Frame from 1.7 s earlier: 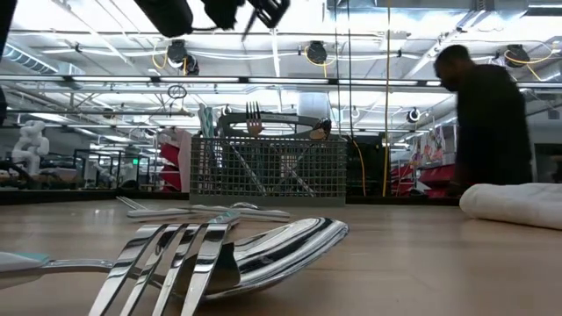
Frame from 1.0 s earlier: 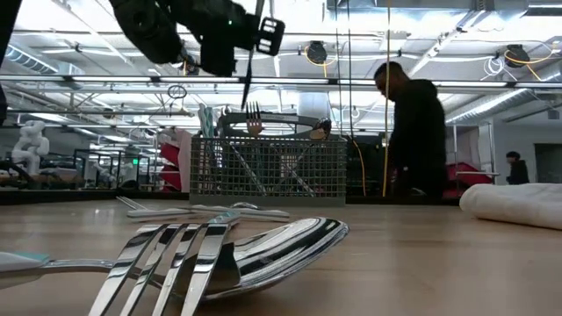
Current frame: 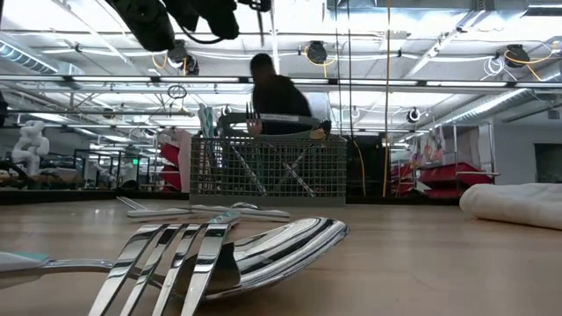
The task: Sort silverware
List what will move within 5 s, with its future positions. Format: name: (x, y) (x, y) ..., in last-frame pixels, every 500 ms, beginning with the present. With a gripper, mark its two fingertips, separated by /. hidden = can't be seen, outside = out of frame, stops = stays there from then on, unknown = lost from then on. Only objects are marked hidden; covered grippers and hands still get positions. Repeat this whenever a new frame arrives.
knife with teal handle: (259, 7) (233, 19) (223, 47) (216, 77) (211, 75) (205, 74) (217, 60) (218, 75) (212, 81) (206, 86) (231, 72)
robot's left gripper: outside outside (225, 33)/(223, 33) (222, 62)/(220, 61) (211, 72)/(209, 71) (212, 59)/(210, 58) (223, 44)/(220, 43) (225, 57)/(222, 57) (221, 66)/(218, 65) (214, 70)/(212, 69) (237, 55)/(235, 55)

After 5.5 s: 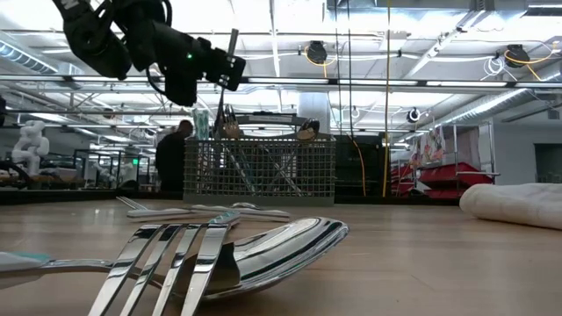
knife with teal handle: (225, 85) (220, 90) (213, 97) (205, 107) (198, 118) (201, 114) (203, 111) (199, 109) (196, 108) (194, 139) (194, 151)
gray cutlery basket: (259, 167) (259, 167) (256, 167) (251, 167) (247, 167) stops
robot's left gripper: (232, 69)/(229, 68) (228, 72)/(226, 70) (226, 76)/(220, 72) (219, 85)/(213, 80) (220, 87)/(215, 82) (228, 77)/(223, 73) (226, 78)/(221, 74) (225, 73)/(218, 70) (218, 61)/(211, 59) (206, 65)/(199, 63) (219, 45)/(212, 43)
robot's right gripper: outside outside outside outside outside outside outside outside (248, 1)/(254, 16) (248, 9)/(254, 23) (265, 44)/(272, 55)

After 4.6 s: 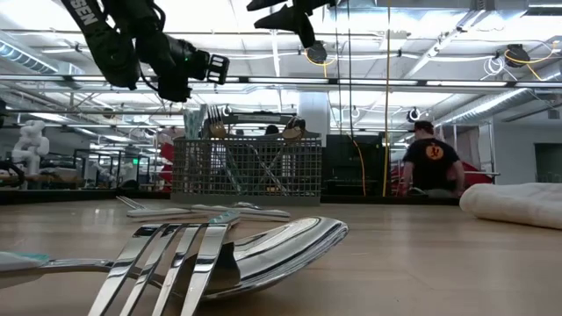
robot's left gripper: (206, 65)/(198, 63) (222, 37)/(215, 35) outside (236, 112)/(242, 104) (241, 150)/(247, 145) (263, 149)/(269, 143) (269, 139)/(275, 132) (254, 99)/(259, 89) (193, 55)/(197, 42) (174, 8)/outside (172, 3)/outside
robot's right gripper: (249, 10)/(255, 24) (269, 51)/(277, 61) (280, 56)/(284, 67) (325, 88)/(327, 95) (325, 88)/(327, 95) (325, 88)/(327, 95) (322, 87)/(325, 94) (309, 80)/(311, 89) (315, 85)/(310, 102) (266, 87)/(262, 115) (310, 92)/(280, 96)

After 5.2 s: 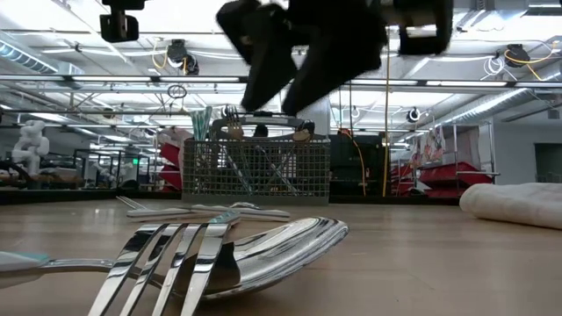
fork with teal and white handle: (183, 250) (183, 250) (151, 245) (238, 196) (207, 71) (211, 61) (233, 84) (250, 103) (247, 105) (248, 115) (248, 117)
spoon with teal and white handle: (180, 263) (180, 263) (136, 249) (113, 237) stops
robot's left gripper: outside outside outside (154, 12)/outside (160, 19)/(161, 6) (162, 22)/(164, 10) (167, 33)/(170, 23) stops
robot's right gripper: (281, 104)/(249, 102) (240, 197)/(202, 181) (248, 259)/(238, 255) (243, 209)/(243, 209) (171, 31)/(171, 31) (236, 17)/(236, 17) (244, 82)/(244, 82) (253, 104)/(253, 104) (246, 99)/(246, 99) (250, 106)/(250, 106) (246, 103)/(246, 103)

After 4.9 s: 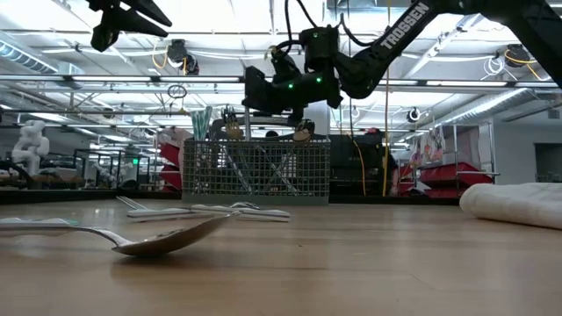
fork with teal and white handle: (247, 115) (249, 131) (241, 150) (232, 155) stops
fork with white handle: (206, 210) (206, 210) (206, 210) (206, 210) (206, 210) (206, 210) (206, 210) (206, 210) (206, 210) (201, 206) (216, 194)
robot's left gripper: (167, 36)/(171, 27) (167, 37)/(171, 28) (167, 37)/(171, 28) (183, 48)/(186, 37) (199, 102)/(195, 92) (163, 177)/(156, 176) (173, 175)/(163, 173) (176, 181)/(162, 180) (176, 209)/(161, 210) (169, 224)/(166, 224) (187, 169)/(187, 169)
robot's right gripper: (245, 103)/(245, 103) (248, 110)/(249, 111) (244, 100)/(253, 105) outside outside outside outside outside outside outside outside

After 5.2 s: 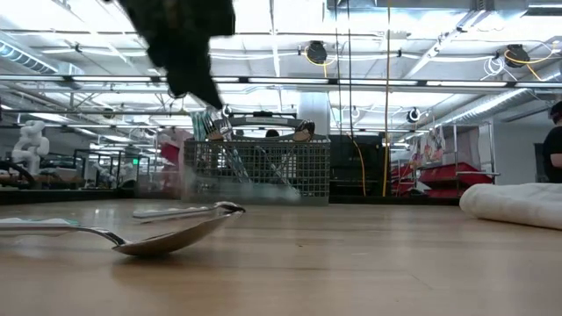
fork with white handle: (224, 188) (229, 198) (235, 209) (237, 213) (237, 213) (240, 213) (242, 196) (240, 153) (239, 109) (239, 89) (243, 104)
robot's left gripper: (217, 114)/(217, 114) (223, 77)/(223, 76) (192, 11)/(192, 10) outside outside outside outside outside outside outside outside
robot's right gripper: outside (362, 4)/(359, 19) (298, 88)/(290, 103) (238, 123)/(230, 132) (230, 207)/(222, 206) (229, 234)/(228, 233) (210, 154)/(210, 154) (202, 47)/(202, 47) (220, 45)/(220, 45) (243, 89)/(243, 89) (242, 95)/(242, 95)

